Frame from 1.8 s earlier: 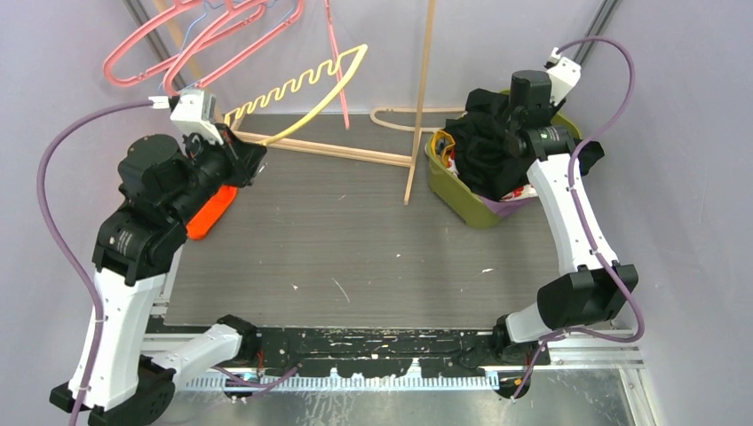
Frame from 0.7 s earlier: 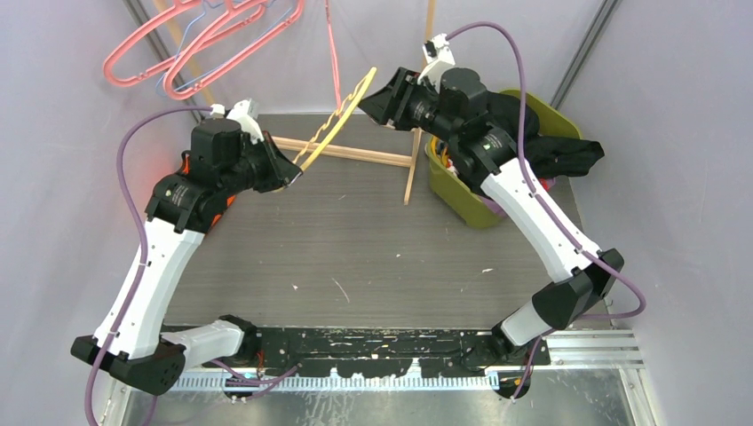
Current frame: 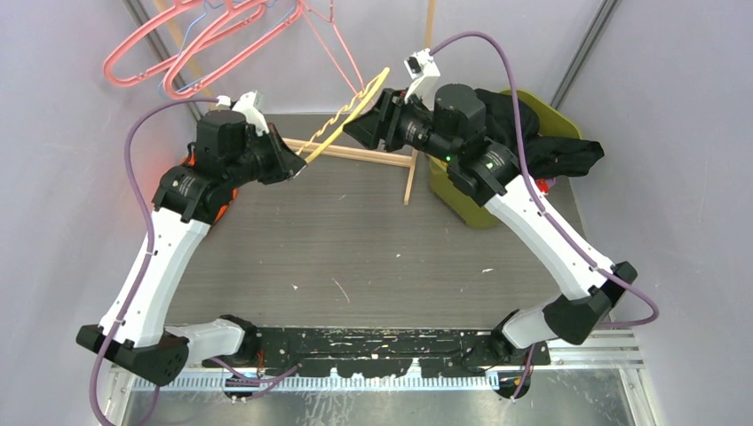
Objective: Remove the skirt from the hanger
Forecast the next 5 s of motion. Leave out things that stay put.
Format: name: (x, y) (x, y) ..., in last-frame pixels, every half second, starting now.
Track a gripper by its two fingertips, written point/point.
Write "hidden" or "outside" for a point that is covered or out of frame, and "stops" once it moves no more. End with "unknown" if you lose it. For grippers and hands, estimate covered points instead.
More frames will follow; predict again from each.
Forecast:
yellow hanger with wavy bar: (337, 120) (337, 111) (340, 106) (340, 102) (334, 99) (340, 103) (346, 100) (348, 94) (340, 96) (333, 100) (340, 99)
robot's left gripper: (303, 163)/(303, 163) (303, 155)/(304, 155) (303, 156)/(304, 156) (314, 148)/(315, 148) (301, 146)/(302, 146) (303, 153)/(304, 153) (310, 124)/(310, 124) (312, 136)/(312, 136) (307, 142)/(308, 142) (306, 151)/(306, 151) (268, 139)/(285, 140)
robot's right gripper: (346, 125)/(361, 123) (339, 130)/(355, 129) (330, 133)/(345, 131) (333, 139)/(348, 135) (326, 139)/(341, 136) (324, 138)/(339, 134) (325, 141)/(339, 136) (324, 124)/(340, 119) (315, 119)/(332, 115) (308, 119)/(310, 118) (320, 111)/(323, 111)

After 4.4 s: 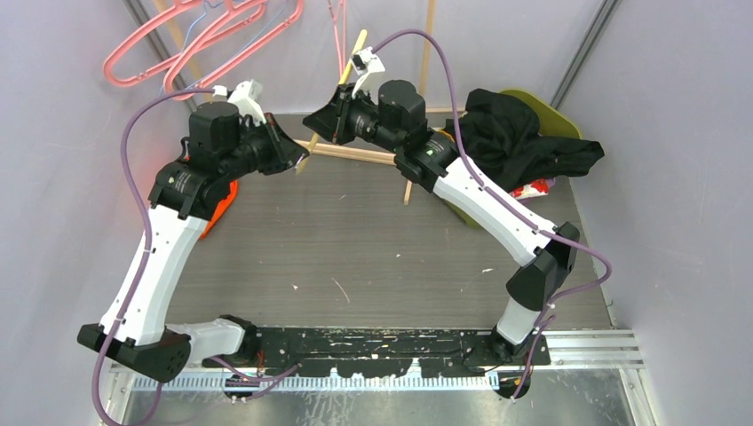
yellow hanger with wavy bar: (332, 100) (339, 99) (346, 98) (351, 97) (348, 101) (347, 93) (350, 93) (328, 98) (282, 112) (273, 110) (291, 83)
robot's left gripper: (306, 151)/(306, 151) (268, 133)/(286, 134) (293, 170)/(310, 173) (299, 130)/(317, 137) (312, 122)/(329, 128) (315, 117)/(329, 122) (338, 117)/(340, 118) (306, 103)/(310, 104) (246, 141)/(250, 142) (262, 107)/(266, 108) (264, 74)/(268, 75)
robot's right gripper: (307, 119)/(310, 118) (320, 114)/(322, 113) (321, 72)/(323, 72) (320, 72)/(322, 72) (312, 77)/(314, 78) (312, 62)/(314, 63) (320, 54)/(322, 55) (326, 95)/(341, 95) (353, 105)/(371, 101) (382, 100)/(403, 97) (411, 97)/(433, 94)

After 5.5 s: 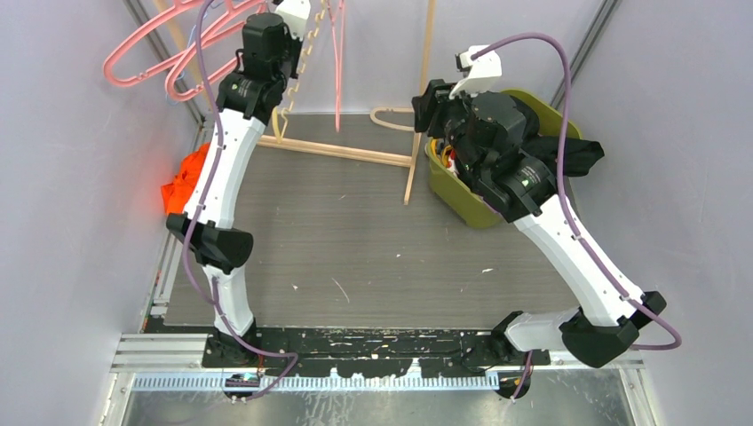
yellow hanger with wavy bar: (299, 66) (300, 57) (304, 47) (307, 37) (312, 34) (311, 31) (298, 36) (291, 47) stops
robot's left gripper: (280, 50)/(284, 51) (280, 47)/(284, 48) (288, 23)/(292, 23) (295, 16)/(297, 16) (304, 16)/(307, 16) (322, 33)/(334, 33) (295, 26)/(322, 28) (272, 21)/(302, 25) (244, 103)/(283, 110) (231, 180)/(270, 183) (224, 193)/(261, 188)
robot's right gripper: (416, 98)/(439, 96) (425, 99)/(447, 97) (428, 99)/(449, 98) (431, 96)/(452, 95) (429, 94)/(450, 94) (430, 92)/(450, 92) (428, 93)/(447, 92) (423, 100)/(446, 99) (413, 106)/(442, 103) (470, 101)/(502, 107) (466, 111)/(500, 117)

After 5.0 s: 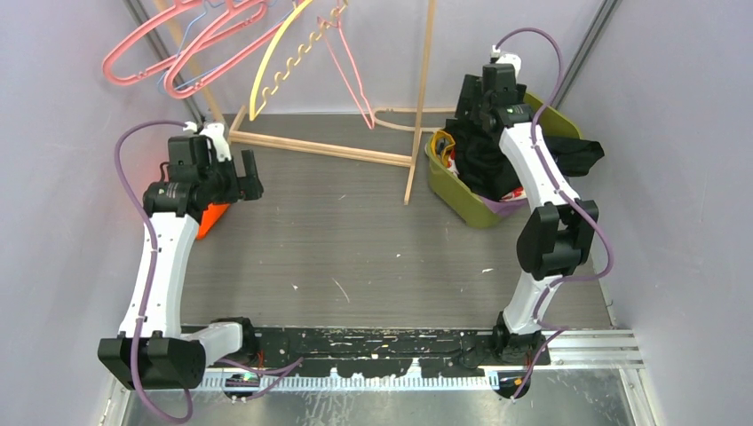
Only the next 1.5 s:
robot's right gripper: (465, 110)/(499, 116) (465, 110)/(501, 111) (469, 102)/(506, 99) (469, 102)/(506, 100)

